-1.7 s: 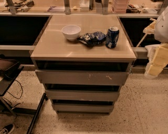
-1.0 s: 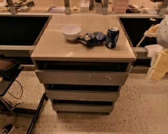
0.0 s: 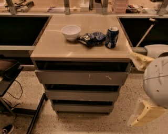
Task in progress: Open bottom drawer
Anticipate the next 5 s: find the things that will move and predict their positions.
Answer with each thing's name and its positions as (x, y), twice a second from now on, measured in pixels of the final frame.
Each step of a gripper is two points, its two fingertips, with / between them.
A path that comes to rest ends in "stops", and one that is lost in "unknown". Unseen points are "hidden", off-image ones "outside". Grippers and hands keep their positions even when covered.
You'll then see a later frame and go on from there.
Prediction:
robot gripper with yellow fingers: (129, 53)/(129, 125) (120, 65)/(119, 128) (110, 78)/(110, 132) (105, 85)/(104, 133) (113, 76)/(107, 120) (122, 72)/(115, 110) (122, 73)/(115, 109) (118, 77)/(112, 111) (115, 83)/(108, 112) (114, 87)/(107, 115) (116, 92)/(109, 118)

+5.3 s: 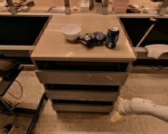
robot gripper with yellow fingers: (119, 97)/(111, 121) (121, 101)/(113, 123) (123, 105)/(114, 126) (123, 111)/(115, 129) (118, 119)/(115, 133) (117, 122)/(115, 133) (116, 122)/(113, 133) (112, 118)/(109, 133) (111, 117)/(108, 133) (112, 111)/(108, 133) (112, 108)/(108, 132)

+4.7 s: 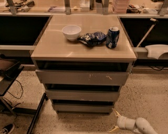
robot gripper with yellow fingers: (113, 109)/(108, 132) (112, 107)/(107, 132) (108, 108)/(108, 133) (105, 111)/(109, 133) (106, 108)/(111, 131) (108, 104)/(114, 127) (106, 103)/(112, 127) (100, 105)/(105, 128) (96, 105)/(101, 127) (94, 103)/(98, 124) (94, 101)/(97, 121)

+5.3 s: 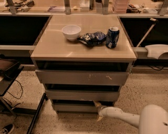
robot gripper with yellow fingers: (94, 101)/(97, 121) (95, 100)/(96, 118) (94, 100)/(95, 117) (93, 102)/(94, 113) (93, 103)/(94, 113) (94, 104)/(94, 113) (94, 105)/(94, 114) (94, 106)/(94, 115) (95, 106)/(95, 115) (95, 108)/(96, 116) (97, 108)/(98, 116)

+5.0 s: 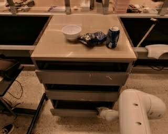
grey drawer: (83, 110) (83, 110) (83, 110) (83, 111) (83, 112) (83, 113) (83, 113) (83, 114) (83, 114) (82, 115) (82, 116)
robot gripper with yellow fingers: (97, 108)/(98, 116) (98, 109)/(99, 117) (99, 110)/(100, 118) (100, 112)/(100, 119) (101, 113)/(101, 120) (101, 115)/(101, 122) (101, 117)/(101, 124) (102, 117)/(102, 124) (102, 119)/(102, 125) (103, 120)/(103, 127) (103, 122)/(103, 129)

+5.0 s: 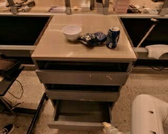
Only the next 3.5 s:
robot gripper with yellow fingers: (103, 122)/(103, 129) (103, 123)/(104, 129) (104, 124)/(104, 130) (104, 126)/(104, 132) (105, 126)/(105, 133) (105, 127)/(105, 133) (105, 127)/(106, 133) (105, 124)/(106, 133)

